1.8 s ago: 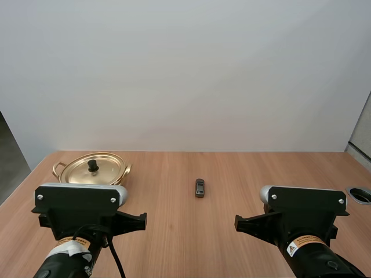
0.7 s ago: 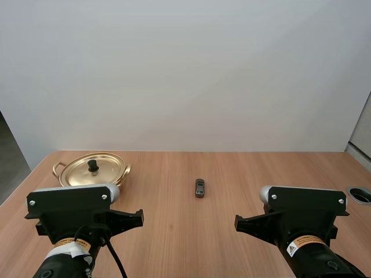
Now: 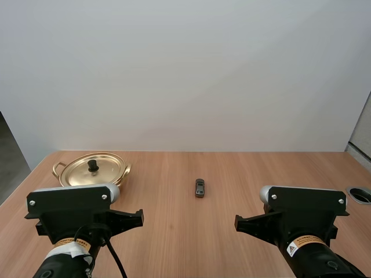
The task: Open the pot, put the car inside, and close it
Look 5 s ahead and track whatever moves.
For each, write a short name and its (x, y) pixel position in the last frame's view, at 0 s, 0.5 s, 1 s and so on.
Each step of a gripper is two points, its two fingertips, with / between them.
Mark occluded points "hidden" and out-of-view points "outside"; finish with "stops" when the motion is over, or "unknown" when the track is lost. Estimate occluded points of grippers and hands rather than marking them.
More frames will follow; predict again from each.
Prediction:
robot's left gripper: (109, 197)/(109, 197) (109, 197)/(109, 197) (109, 197)/(109, 197) (110, 197)/(110, 197) (110, 197)/(110, 197) (99, 173)/(99, 173) (74, 86)/(74, 86) (74, 68)/(74, 68) (71, 123)/(92, 128) (69, 155)/(103, 162) (82, 146)/(112, 152)
robot's right gripper: (271, 207)/(271, 207) (271, 207)/(271, 207) (271, 207)/(271, 207) (270, 207)/(270, 207) (267, 207)/(267, 207) (276, 174)/(276, 174) (294, 123)/(294, 123) (284, 112)/(284, 112) (229, 128)/(251, 125) (218, 129)/(246, 125) (214, 134)/(242, 131)

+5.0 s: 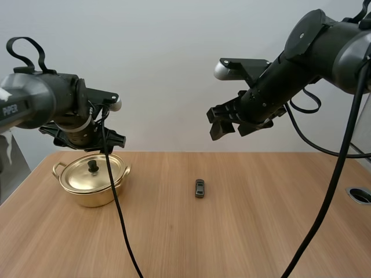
gold pot lid with black knob: (93, 172) (93, 172) (93, 172) (91, 168) (88, 156) (60, 65) (48, 47) (38, 34) stops
small dark grey toy car: (200, 188) (200, 188) (200, 188) (200, 188) (200, 188) (200, 188) (200, 188) (200, 188) (198, 188) (196, 187) (183, 187)
robot's left gripper: (82, 146)/(112, 152) (80, 161)/(109, 165) (77, 161)/(104, 164) (89, 163)/(100, 164) (85, 140)/(96, 140) (57, 42)/(73, 44) (25, 12)/(52, 16) outside outside outside outside
robot's right gripper: (214, 134)/(242, 131) (217, 134)/(245, 131) (218, 133)/(246, 131) (214, 130)/(242, 130) (212, 129)/(240, 129) (206, 143)/(231, 143) (201, 176)/(221, 178) (193, 187)/(212, 189) (186, 191)/(206, 191) (189, 198)/(209, 199) (199, 199)/(199, 199)

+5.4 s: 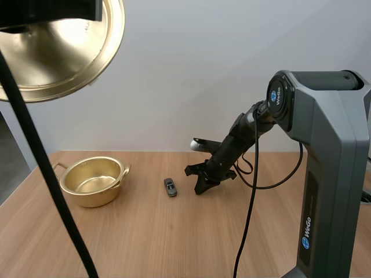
gold pot lid with black knob: (37, 32) (34, 32) (29, 32) (25, 33) (25, 35) (27, 35) (28, 36) (28, 35) (28, 35) (29, 35) (33, 34)
small dark grey toy car: (170, 187) (170, 187) (170, 187) (170, 187) (167, 181) (162, 170) (159, 163) (159, 163) (159, 163) (157, 165) (156, 166)
robot's right gripper: (199, 199)/(199, 199) (190, 199)/(206, 198) (180, 169)/(199, 169) (161, 179)/(181, 172) (172, 197)/(191, 188) (164, 199)/(183, 187) (156, 172)/(175, 162) (150, 163)/(169, 154) (146, 163)/(164, 154) (149, 170)/(166, 161) (149, 167)/(165, 158)

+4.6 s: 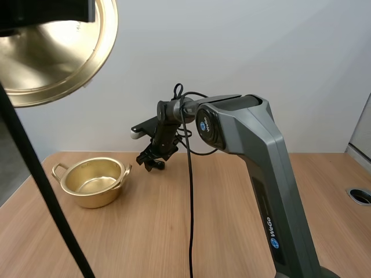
gold pot lid with black knob: (29, 35) (34, 34) (34, 35) (21, 37) (5, 46) (0, 46) (0, 44) (0, 45) (0, 45) (0, 46) (4, 56)
small dark grey toy car: (157, 165) (156, 166) (155, 167) (146, 150) (123, 147) (110, 150) (100, 160) (98, 175) (96, 177) (102, 181) (115, 187)
robot's right gripper: (149, 168)/(166, 159) (149, 170)/(166, 161) (156, 175)/(162, 171) (156, 155)/(163, 152) (110, 144)/(119, 142) (101, 149)/(109, 146) (92, 162)/(99, 157) (95, 174)/(102, 169) (86, 178)/(93, 173) (84, 178)/(98, 166) (83, 175)/(100, 159)

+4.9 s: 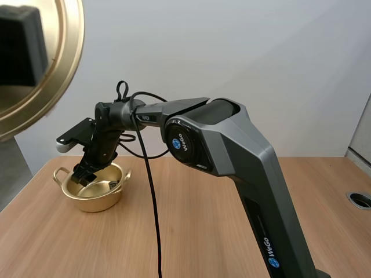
gold pot lid with black knob: (0, 47) (19, 89) (39, 131) (60, 147) (76, 152) (85, 165) (91, 175) (92, 175) (93, 174) (94, 172) (95, 171)
robot's left gripper: outside outside (14, 115)/(40, 118) (58, 123)/(75, 125) (76, 139)/(89, 141) (87, 156)/(98, 157) (90, 163)/(101, 164) (91, 163)/(102, 164) (91, 159)/(102, 161) (93, 167)/(104, 168) (93, 167)/(104, 168)
robot's right gripper: (82, 178)/(100, 161) (109, 139)/(126, 123) (199, 75)/(224, 67) outside/(261, 0) (250, 29)/(298, 27) (261, 35)/(315, 31) (264, 35)/(318, 31) (262, 35)/(316, 31) (259, 34)/(312, 31) stops

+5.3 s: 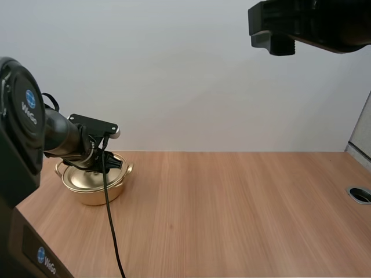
robot's left gripper: (87, 165)/(110, 171) (82, 140)/(108, 148) (85, 113)/(93, 115) (103, 87)/(104, 87) (106, 121)/(106, 121) (113, 172)/(113, 172) (113, 176)/(113, 176) (118, 199)/(118, 199) stops
robot's right gripper: (254, 34)/(308, 29) (255, 34)/(308, 29) (258, 36)/(311, 28) (296, 81)/(297, 81) (276, 133)/(276, 133) (267, 182)/(267, 182) (266, 221)/(266, 221) (266, 216)/(266, 216) (267, 211)/(267, 211) (268, 207)/(268, 207) (268, 207)/(268, 207)

